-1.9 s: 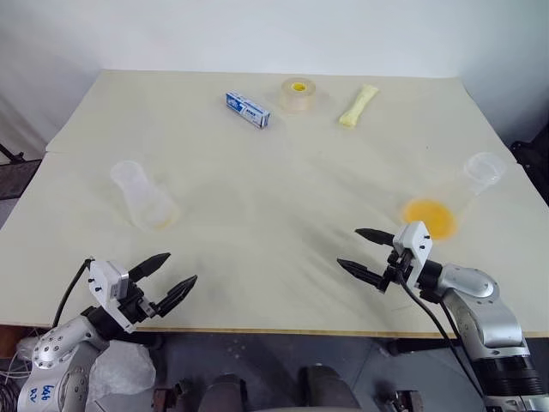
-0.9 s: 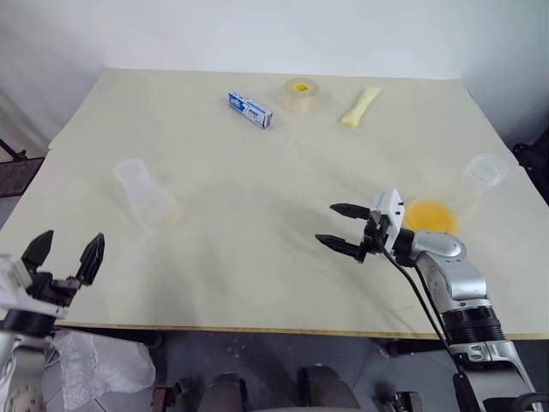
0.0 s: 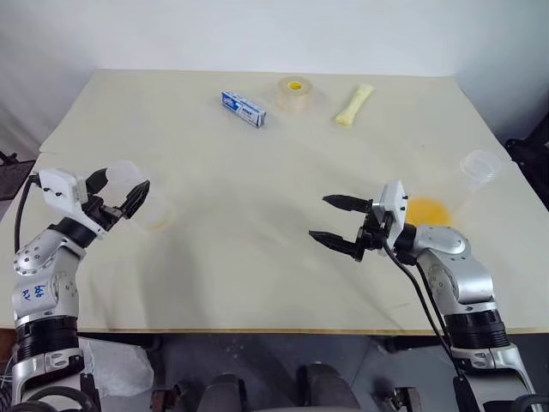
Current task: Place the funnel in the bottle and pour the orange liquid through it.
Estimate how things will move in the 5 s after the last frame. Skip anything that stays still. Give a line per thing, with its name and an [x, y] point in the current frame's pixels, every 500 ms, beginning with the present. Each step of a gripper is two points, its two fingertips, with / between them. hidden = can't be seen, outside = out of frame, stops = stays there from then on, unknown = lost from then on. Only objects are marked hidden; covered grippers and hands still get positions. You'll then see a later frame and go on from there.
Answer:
frosted plastic conical flask: [142, 197] [188, 197] [247, 199] [286, 202] [285, 202] [284, 202] [287, 202] [289, 202] stops
clear plastic funnel: [136, 176] [142, 175] [150, 175] [157, 174] [156, 174] [155, 174] [157, 174] [158, 174] [159, 173] [156, 174] [156, 170]
large clear plastic bottle: [448, 196] [455, 197] [464, 200] [472, 202] [470, 201] [468, 200] [472, 201] [475, 203] stops
left gripper: [112, 167]/[149, 181] [170, 168]/[198, 181] [243, 169]/[262, 186] [287, 171]/[302, 192] [266, 165]/[284, 192] [226, 161]/[248, 188] [179, 164]/[207, 184] [131, 167]/[167, 181] [108, 168]/[149, 176] [124, 169]/[152, 173] [138, 165]/[144, 167]
right gripper: [309, 232]/[323, 198] [323, 236]/[339, 204] [339, 239]/[360, 209] [348, 239]/[373, 210] [348, 235]/[373, 206] [348, 234]/[370, 204] [341, 239]/[358, 204] [333, 244]/[346, 204] [331, 246]/[342, 204] [335, 240]/[349, 199] [335, 232]/[352, 192]

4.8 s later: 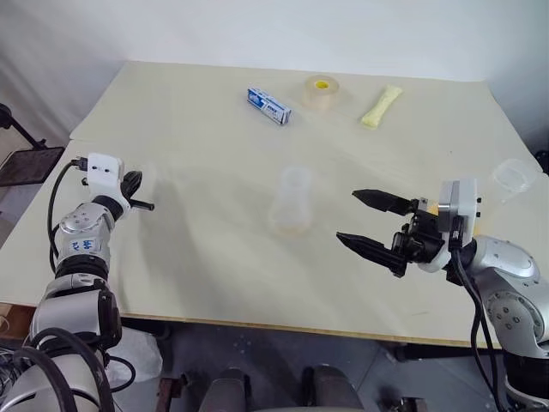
clear plastic funnel: [154, 174] [159, 163] [201, 141] [252, 139] [284, 147] [273, 167] [280, 169] [289, 168] stops
left gripper: [136, 171]/[142, 173] [142, 156]/[148, 158] [188, 138]/[194, 140] [238, 136]/[243, 140] [272, 143]/[276, 148] [263, 157]/[266, 162] [268, 153]/[271, 158] [272, 131]/[277, 138] [244, 126]/[257, 144] [223, 182]/[233, 216] [226, 183]/[234, 223]
right gripper: [335, 233]/[352, 193] [335, 231]/[352, 191] [340, 228]/[357, 189] [345, 227]/[363, 187] [351, 227]/[371, 190] [349, 232]/[372, 196] [350, 230]/[374, 193] [353, 228]/[379, 194] [371, 234]/[403, 209] [415, 233]/[461, 226] [469, 205]/[519, 206]

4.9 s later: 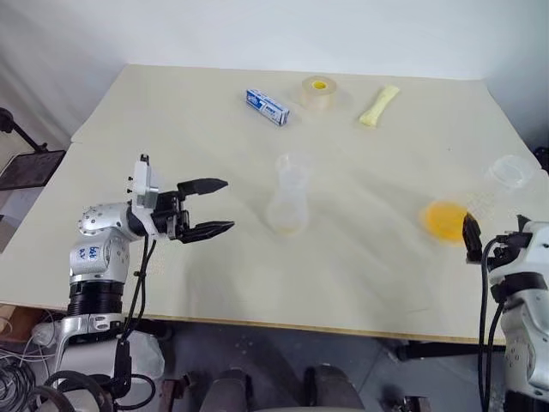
large clear plastic bottle: [474, 199] [472, 193] [468, 194] [437, 168] [377, 127] [345, 118] [345, 107] [345, 97] [340, 97] [341, 98] [344, 90]
left gripper: [228, 183]/[235, 223] [220, 183]/[230, 222] [216, 182]/[228, 221] [217, 178]/[228, 217] [222, 177]/[232, 216] [228, 183]/[234, 224] [230, 182]/[235, 222] [231, 181]/[237, 221] [232, 180]/[238, 220] [231, 177]/[237, 217] [228, 174]/[235, 214]
right gripper: [468, 213]/[518, 215] [470, 177]/[522, 177] [461, 161]/[515, 162] [426, 140]/[474, 138] [348, 119]/[387, 100] [300, 137]/[317, 92] [297, 134]/[308, 92] [295, 131]/[299, 93] [292, 137]/[291, 102] stops

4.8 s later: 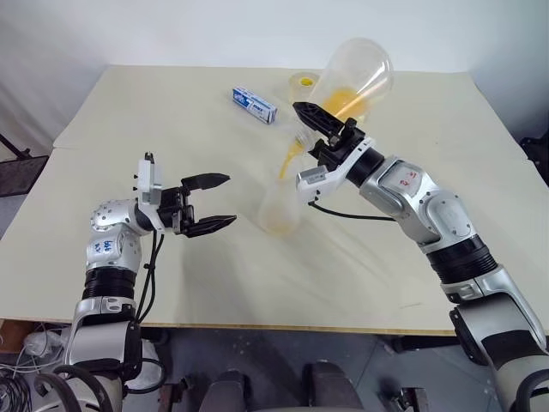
large clear plastic bottle: [345, 91] [342, 89] [343, 84] [346, 77] [348, 77] [347, 83] [345, 91] [367, 99] [404, 139] [424, 163] [426, 165]
left gripper: [230, 177]/[237, 216] [225, 169]/[233, 209] [222, 165]/[231, 205] [222, 165]/[231, 205] [223, 164]/[231, 203] [223, 163]/[232, 202] [223, 162]/[233, 200] [225, 162]/[236, 201] [224, 166]/[235, 203] [216, 167]/[233, 197] [208, 165]/[230, 189]
right gripper: [296, 137]/[293, 105] [295, 137]/[290, 105] [296, 136]/[290, 102] [298, 132]/[292, 98] [300, 131]/[293, 99] [300, 133]/[296, 102] [297, 135]/[298, 103] [333, 109]/[361, 88] [390, 111]/[431, 103] [412, 122]/[462, 116] [416, 111]/[476, 106]

